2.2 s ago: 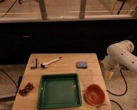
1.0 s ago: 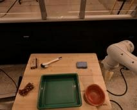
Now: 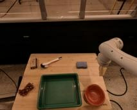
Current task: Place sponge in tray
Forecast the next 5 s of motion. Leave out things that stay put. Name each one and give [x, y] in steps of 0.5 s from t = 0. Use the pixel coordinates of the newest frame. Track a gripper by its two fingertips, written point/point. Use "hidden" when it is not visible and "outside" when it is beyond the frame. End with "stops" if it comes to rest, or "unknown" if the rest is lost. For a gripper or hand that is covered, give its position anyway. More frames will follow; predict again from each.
robot's right gripper: [101, 75]/[97, 61] [98, 72]/[94, 58] [96, 70]/[91, 57] [94, 70]/[89, 58] [94, 70]/[88, 58] [93, 70]/[87, 59] [92, 70]/[85, 59] [90, 70]/[84, 59] [89, 70]/[83, 60] [88, 71]/[82, 61] [88, 71]/[82, 61]

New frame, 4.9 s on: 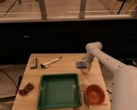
blue-gray sponge: [82, 65] [82, 65] [82, 65] [82, 65] [82, 66] [83, 66] [84, 65] [84, 65] [84, 66] [84, 67] [83, 68]
robot's right gripper: [88, 71]/[82, 61] [87, 71]/[82, 61] [87, 71]/[82, 62] [87, 71]/[82, 63] [85, 69]/[83, 65] [86, 66]/[85, 65] [86, 65]/[86, 64] [87, 65]/[86, 64] [87, 65]/[86, 64] [86, 66]/[86, 65] [85, 67]/[85, 66]

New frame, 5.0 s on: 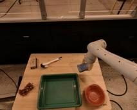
blue-gray sponge: [83, 68] [82, 69] [81, 70] [80, 71] [79, 73] [78, 75] [76, 76] [74, 77] [72, 79] [69, 80] [68, 82]
robot's right gripper: [85, 67]/[85, 66] [84, 68]/[84, 67] [83, 68]/[83, 68] [82, 70]/[82, 69] [81, 71]/[80, 71] [80, 73]/[79, 72] [78, 74]/[78, 73] [75, 75]/[75, 74] [73, 76]/[72, 76] [71, 77]/[70, 77] [69, 79]/[68, 79]

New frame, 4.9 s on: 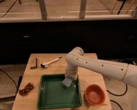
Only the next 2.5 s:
blue-gray sponge: [68, 82] [67, 83] [64, 85] [64, 86] stops
robot's right gripper: [69, 79]/[68, 78] [68, 80]/[67, 80] [65, 82]/[65, 82] [65, 83]/[64, 82] [65, 83]/[63, 83] [66, 84]/[63, 83]

